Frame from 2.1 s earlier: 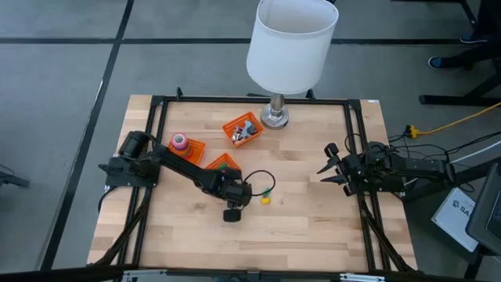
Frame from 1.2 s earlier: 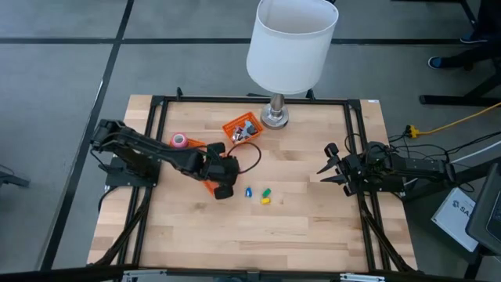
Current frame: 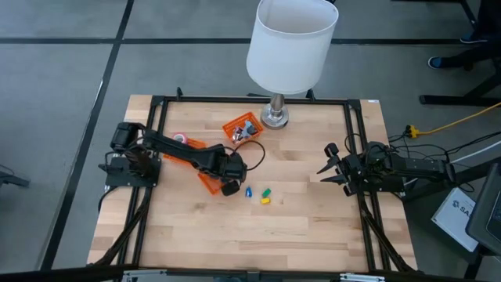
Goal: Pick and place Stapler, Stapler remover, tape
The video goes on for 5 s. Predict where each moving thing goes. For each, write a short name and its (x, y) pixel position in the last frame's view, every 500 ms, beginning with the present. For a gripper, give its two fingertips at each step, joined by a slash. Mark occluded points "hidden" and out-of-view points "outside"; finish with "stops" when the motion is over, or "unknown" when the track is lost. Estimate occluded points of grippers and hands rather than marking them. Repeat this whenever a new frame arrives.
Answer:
robot's left gripper: (229, 167)/(231, 171) (229, 167)/(231, 172) (228, 169)/(230, 176) (244, 168)/(246, 175) (270, 180)/(270, 188) (273, 185)/(273, 193) (272, 185)/(271, 193) (261, 187)/(261, 195) (260, 184)/(260, 192) (268, 182)/(266, 190) (258, 182)/(253, 191)

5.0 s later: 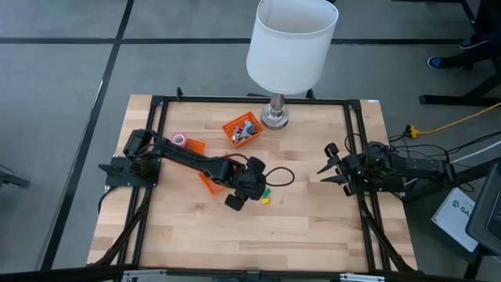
robot's left gripper: (258, 182)/(253, 191) (253, 184)/(246, 192) (251, 187)/(243, 193) (254, 192)/(248, 198) (252, 193)/(251, 195) (260, 190)/(260, 193) (254, 174)/(255, 177) (230, 158)/(232, 161) (218, 169)/(220, 172) (221, 166)/(223, 170) (222, 164)/(226, 169)

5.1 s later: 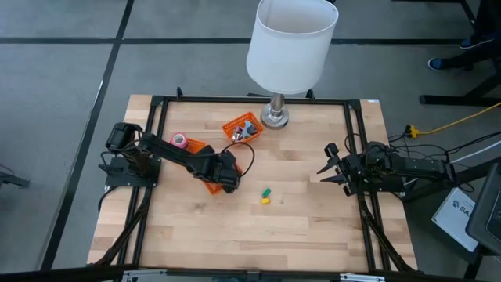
small green stapler: (266, 193) (266, 193) (266, 193) (266, 193) (266, 193) (266, 193) (267, 192) (265, 189) (260, 180) (249, 172) (240, 170)
robot's left gripper: (223, 163)/(227, 168) (256, 176)/(258, 183) (266, 189)/(267, 196) (269, 194)/(270, 202) (269, 189)/(271, 196) (267, 190)/(269, 196) (267, 190)/(268, 195) (267, 190)/(268, 193) (262, 179)/(263, 182) (247, 172)/(248, 175) (233, 168)/(235, 172)

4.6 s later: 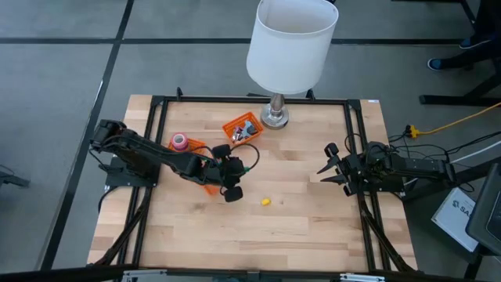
small green stapler: (245, 169) (239, 171) (232, 172) (226, 174) hidden (228, 175) (228, 175) (228, 175) (228, 175) hidden hidden
robot's left gripper: (244, 169)/(245, 172) (230, 169)/(231, 172) (219, 168)/(222, 171) (221, 165)/(225, 170) (241, 171)/(244, 178) (261, 189)/(262, 198) (271, 191)/(273, 202) (268, 194)/(270, 207) (269, 198)/(270, 207) (267, 196)/(267, 199) (254, 178)/(255, 181)

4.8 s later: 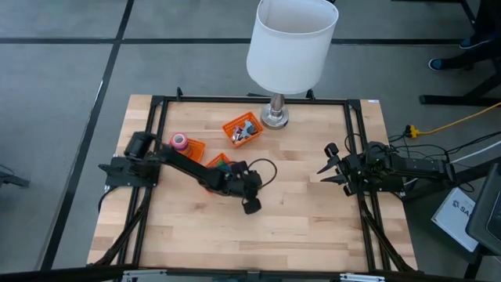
robot's left gripper: (260, 185)/(261, 188) (242, 167)/(243, 170) (222, 168)/(224, 171) (219, 171)/(221, 174) (218, 166)/(222, 172) (218, 168)/(222, 174) (232, 176)/(232, 185) (219, 165)/(219, 173) (212, 159)/(212, 168) (206, 159)/(206, 168) (200, 159)/(200, 168)

